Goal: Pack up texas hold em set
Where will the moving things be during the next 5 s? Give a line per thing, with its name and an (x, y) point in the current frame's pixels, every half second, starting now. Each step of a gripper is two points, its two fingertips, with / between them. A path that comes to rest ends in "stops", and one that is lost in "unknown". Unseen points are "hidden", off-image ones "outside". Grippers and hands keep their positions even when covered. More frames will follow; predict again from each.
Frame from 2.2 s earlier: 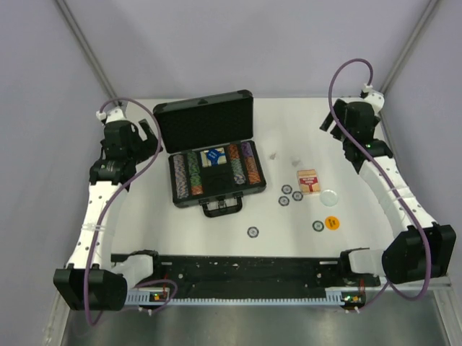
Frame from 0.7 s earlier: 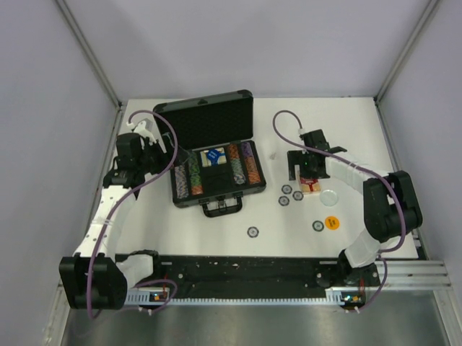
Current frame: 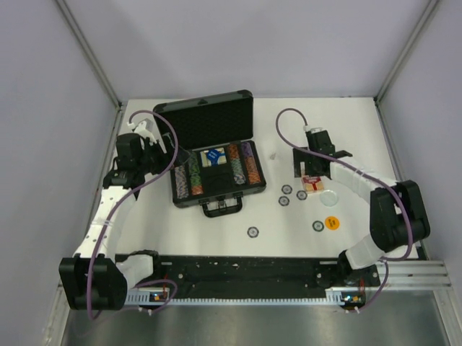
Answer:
red card deck box: (312, 181) (311, 181) (309, 178) (293, 176) (256, 182) (232, 186) (229, 186) (226, 183) (218, 176) (213, 173) (216, 176)
robot's left gripper: (172, 162)/(190, 155) (173, 163)/(191, 155) (175, 163)/(193, 155) (191, 164)/(207, 159) (216, 166)/(228, 163) (225, 175)/(232, 173) (223, 182)/(227, 181) (224, 183)/(227, 182) (215, 174)/(219, 173) (205, 175)/(209, 172) (210, 175)/(213, 172)
robot's right gripper: (299, 173)/(323, 171) (300, 180)/(324, 178) (302, 181)/(318, 180) (281, 170)/(296, 167) (241, 192)/(253, 181) (226, 191)/(237, 179) (224, 192)/(235, 178) (224, 193)/(235, 178) (233, 188)/(252, 170) (255, 176)/(279, 167) (258, 175)/(283, 168)

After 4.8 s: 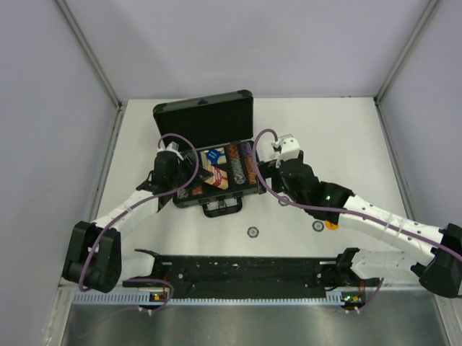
robot's left gripper: (209, 176)/(212, 173) (213, 175)/(216, 172) (213, 176)/(216, 173) (210, 186)/(219, 176) (204, 183)/(219, 171) (207, 185)/(216, 180) (207, 185)/(215, 180) (205, 178)/(210, 176) (207, 181)/(209, 181) (207, 175)/(213, 173) (199, 156)/(220, 149)
robot's right gripper: (257, 175)/(282, 167) (258, 176)/(283, 169) (259, 176)/(284, 170) (259, 177)/(284, 170) (261, 180)/(286, 174) (262, 180)/(286, 175) (262, 180)/(287, 175) (261, 181)/(285, 176) (262, 180)/(286, 175) (272, 175)/(296, 174) (312, 178)/(335, 188)

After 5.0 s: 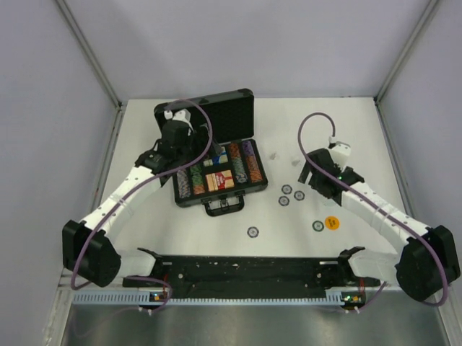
clear round dealer button: (329, 197) hidden hidden (327, 196) hidden hidden hidden hidden hidden (218, 177) (218, 177)
robot's left gripper: (200, 157)/(221, 149) (190, 155)/(213, 147) (189, 154)/(211, 147) (185, 154)/(208, 146) (181, 153)/(204, 145) (157, 159)/(180, 145) (143, 168)/(164, 151) (139, 172)/(161, 154) (142, 171)/(164, 154) (170, 161)/(193, 150) (178, 159)/(200, 150)
robot's right gripper: (308, 176)/(332, 186) (320, 193)/(342, 205) (321, 194)/(340, 206) (321, 193)/(334, 200) (293, 181)/(308, 185) (233, 175)/(247, 170) (214, 182)/(227, 175) (211, 184)/(226, 174) (214, 173)/(233, 164) (283, 174)/(305, 178) (318, 205)/(338, 218)

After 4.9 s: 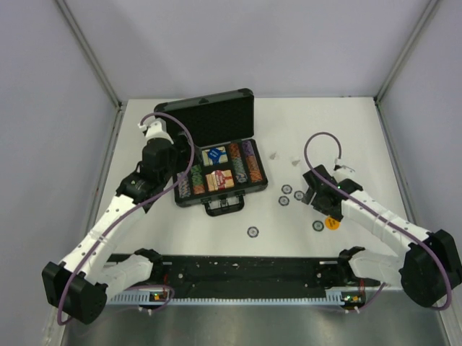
orange big blind button: (332, 223) (332, 223) (332, 223) (329, 219) (323, 210) (297, 187) (261, 174) hidden (219, 179) stops
robot's left gripper: (177, 159)/(199, 150) (179, 158)/(202, 150) (179, 158)/(202, 150) (179, 158)/(202, 150) (178, 158)/(200, 149) (174, 157)/(196, 148) (161, 163)/(184, 151) (149, 172)/(170, 156) stops
robot's right gripper: (312, 201)/(334, 213) (323, 212)/(342, 226) (323, 214)/(338, 228) (325, 214)/(334, 223) (322, 210)/(331, 217) (296, 181)/(306, 186) (242, 168)/(253, 168) (217, 173)/(227, 170) (214, 179)/(224, 175) (211, 177)/(226, 171) (237, 156)/(254, 153)

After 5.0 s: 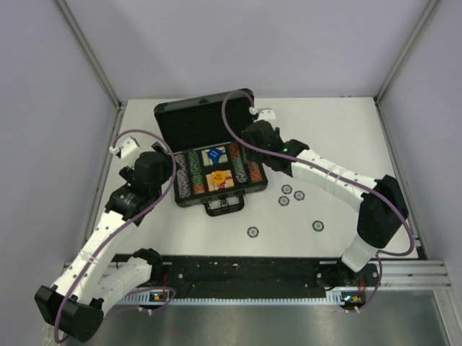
small silver key: hidden hidden hidden hidden (274, 156) hidden hidden hidden (209, 169) stops
robot's right gripper: (249, 153)/(266, 151) (270, 157)/(286, 159) (271, 155)/(283, 156) (273, 152)/(280, 152) (279, 151)/(279, 151) (249, 151)/(249, 151) (217, 159)/(217, 159) (208, 161)/(209, 161) (208, 160)/(215, 158) (255, 142)/(267, 141) (287, 160)/(306, 165)

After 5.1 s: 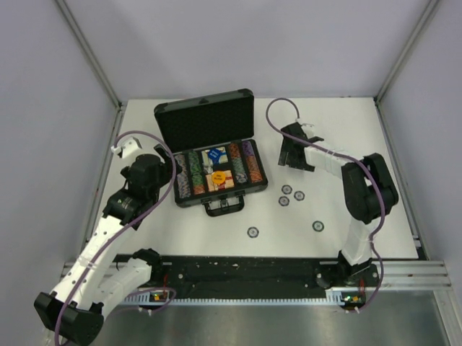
small silver key: hidden (295, 162) (295, 162) hidden hidden hidden hidden (220, 166) stops
robot's right gripper: (287, 163)/(306, 167) (288, 161)/(305, 163) (293, 160)/(299, 161) (293, 160)/(298, 161) (266, 148)/(271, 148) (226, 158)/(230, 157) (218, 161)/(223, 160) (218, 167)/(226, 165) (225, 158)/(236, 155) (242, 208)/(256, 198) (243, 230)/(255, 217)

